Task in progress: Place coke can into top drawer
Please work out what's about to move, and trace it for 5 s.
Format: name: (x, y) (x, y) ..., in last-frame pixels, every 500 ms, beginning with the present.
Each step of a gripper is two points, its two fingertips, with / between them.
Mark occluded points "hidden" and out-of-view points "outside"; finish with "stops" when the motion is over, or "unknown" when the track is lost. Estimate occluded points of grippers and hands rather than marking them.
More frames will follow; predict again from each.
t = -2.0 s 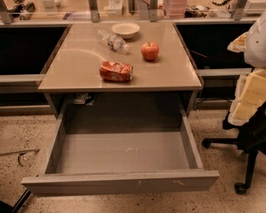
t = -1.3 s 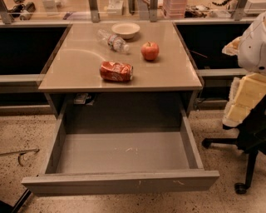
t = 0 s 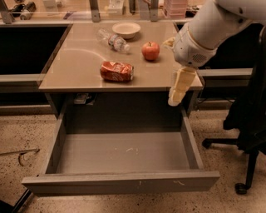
robot gripper with yellow fingers: (173, 103)/(164, 44) (153, 94)/(140, 42) (150, 92)/(137, 42) (136, 84)/(122, 40) (132, 83)/(121, 40) (126, 82)/(118, 40) (118, 80)/(112, 41) (117, 82)/(111, 45) (116, 82)/(112, 47) (114, 82)/(114, 48) (110, 81)/(119, 48)

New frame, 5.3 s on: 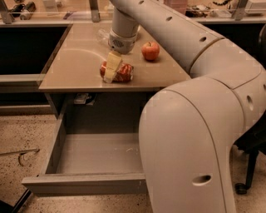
red coke can: (116, 72) (117, 71) (118, 70) (119, 67) (115, 69) (118, 66) (113, 65) (112, 67) (112, 65) (107, 66) (103, 67)
robot gripper with yellow fingers: (108, 81)/(121, 49) (113, 82)/(128, 53) (118, 83)/(134, 56) (122, 84)/(138, 62) (123, 80)/(133, 69) (127, 77)/(134, 67) (123, 75)/(129, 62) (112, 82)/(124, 59) (111, 81)/(123, 58) (108, 84)/(119, 60) (105, 87)/(115, 62)

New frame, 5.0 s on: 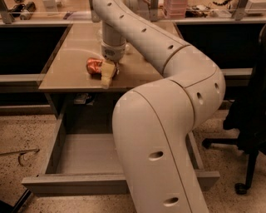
red coke can: (103, 67) (102, 70) (99, 69) (100, 69) (100, 68) (104, 64) (104, 54) (104, 53) (108, 47) (111, 53) (111, 79)
robot gripper with yellow fingers: (105, 87)/(115, 62) (106, 86)/(114, 65) (106, 82)/(112, 68) (106, 81)/(112, 68) (107, 80)/(113, 68) (110, 77)/(116, 65) (110, 69)/(116, 57) (110, 68)/(117, 57) (113, 64)/(121, 53) (116, 74)/(125, 62) (116, 100)/(126, 88)

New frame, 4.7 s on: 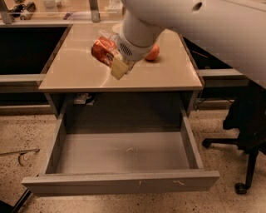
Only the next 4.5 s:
red coke can: (111, 55) (112, 84) (114, 97) (115, 124) (114, 133) (114, 137) (113, 142) (114, 142) stops
robot gripper with yellow fingers: (116, 77)/(127, 65) (116, 104)/(126, 92) (118, 116)/(127, 105) (118, 142)/(127, 132) (118, 150)/(126, 141) (116, 154)/(125, 144) (117, 158)/(125, 149) (118, 158)/(126, 149) (118, 157)/(127, 148) (119, 157)/(128, 147)

